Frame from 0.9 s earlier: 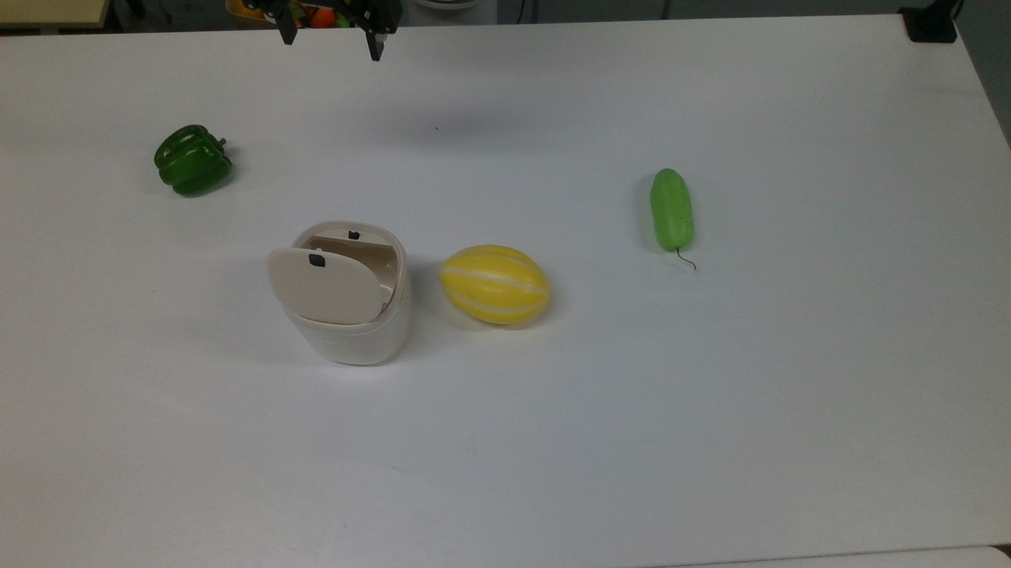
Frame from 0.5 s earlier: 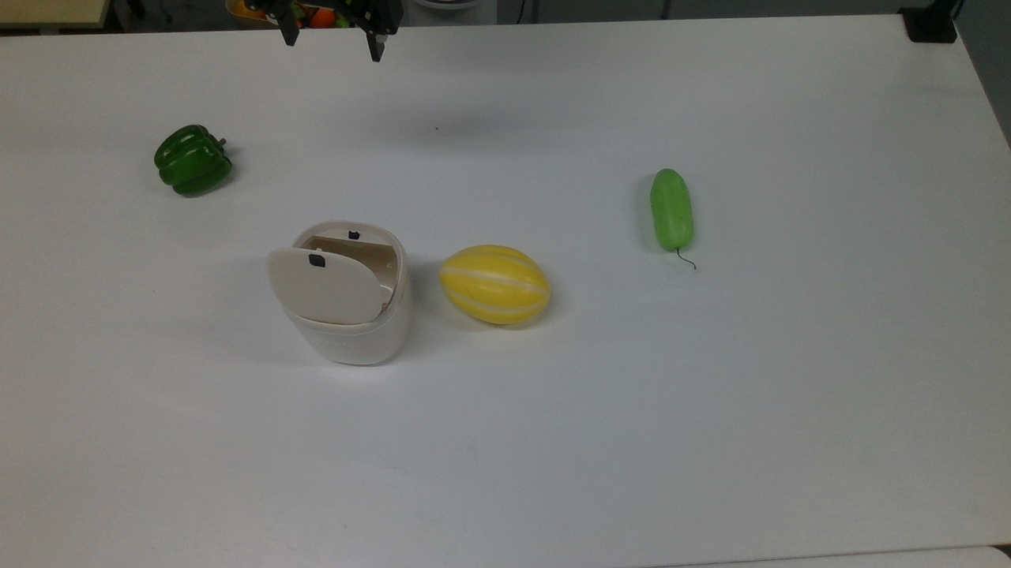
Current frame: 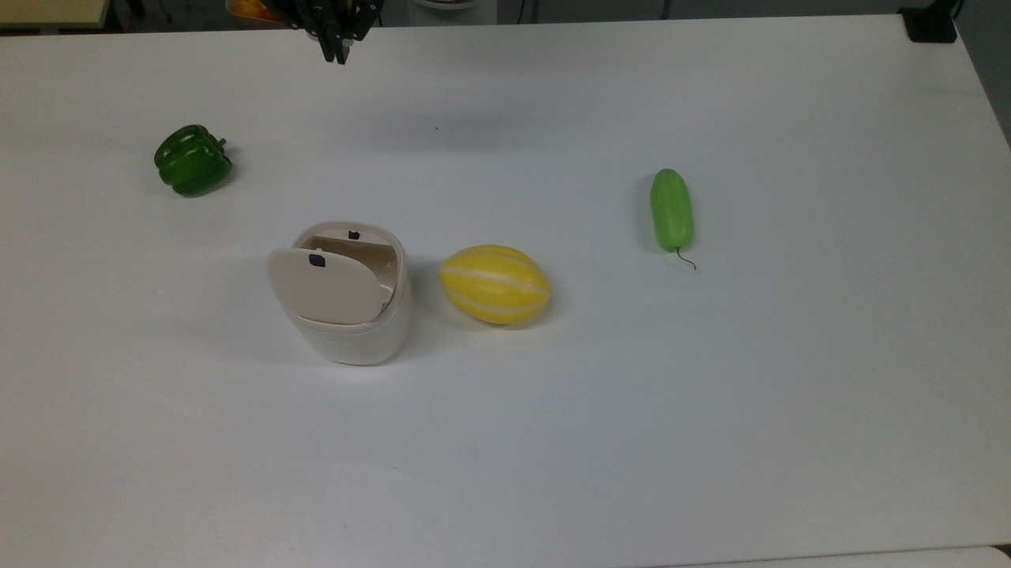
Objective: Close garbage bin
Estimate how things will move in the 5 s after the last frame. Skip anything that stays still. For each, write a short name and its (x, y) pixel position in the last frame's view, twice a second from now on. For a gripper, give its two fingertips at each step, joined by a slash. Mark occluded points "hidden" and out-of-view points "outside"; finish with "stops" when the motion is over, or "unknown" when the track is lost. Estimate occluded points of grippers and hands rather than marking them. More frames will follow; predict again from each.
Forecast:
white garbage bin lid: (325, 287) (325, 287) (325, 287) (325, 287) (326, 286) (333, 272) stops
gripper: (334, 58)/(346, 60) (334, 92)/(334, 92) (302, 214)/(303, 214) (312, 285)/(312, 285) (329, 263)/(330, 263) (341, 245)/(342, 246) (357, 238)/(358, 238) (359, 240)/(360, 240) (358, 242)/(359, 242) (340, 212)/(341, 212) (328, 110)/(339, 112)

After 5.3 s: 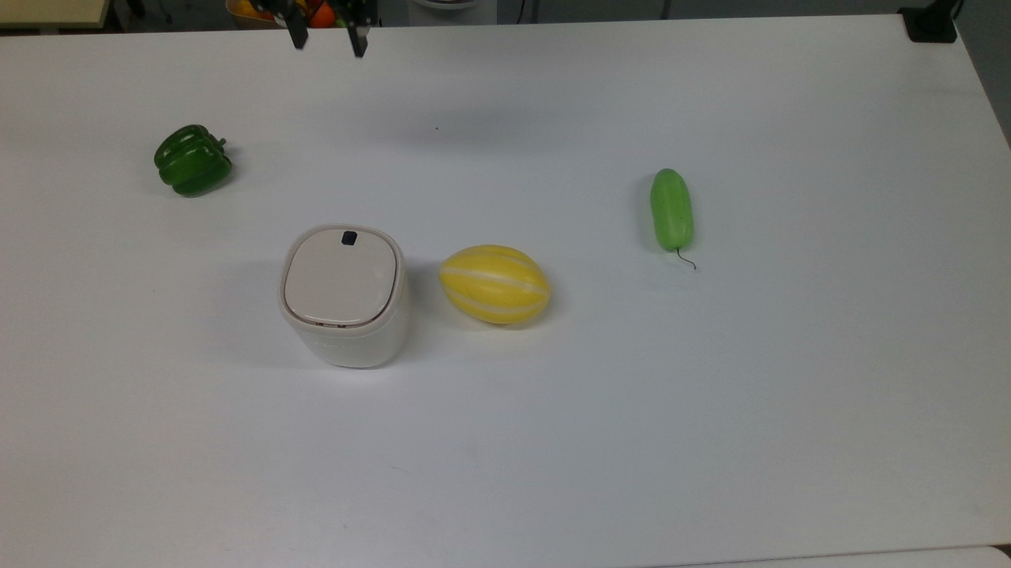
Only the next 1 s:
gripper: (306, 46)/(360, 52) (282, 5)/(362, 14) (281, 2)/(361, 11)

